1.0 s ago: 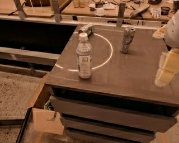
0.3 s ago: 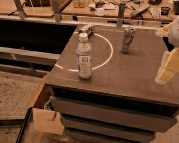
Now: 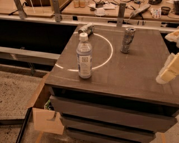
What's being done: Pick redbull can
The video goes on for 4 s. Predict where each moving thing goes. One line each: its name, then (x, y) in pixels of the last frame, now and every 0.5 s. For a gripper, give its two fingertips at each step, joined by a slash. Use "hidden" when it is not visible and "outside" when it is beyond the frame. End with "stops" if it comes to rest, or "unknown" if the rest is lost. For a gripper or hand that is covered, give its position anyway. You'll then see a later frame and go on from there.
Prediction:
robot gripper: (159, 80)/(166, 37) (157, 69)/(176, 34) (150, 57)/(173, 26) (148, 57)/(172, 27) (140, 56)/(164, 29) (132, 55)/(155, 31) (125, 56)/(147, 34) (120, 52)/(139, 35) (117, 46)/(128, 36)

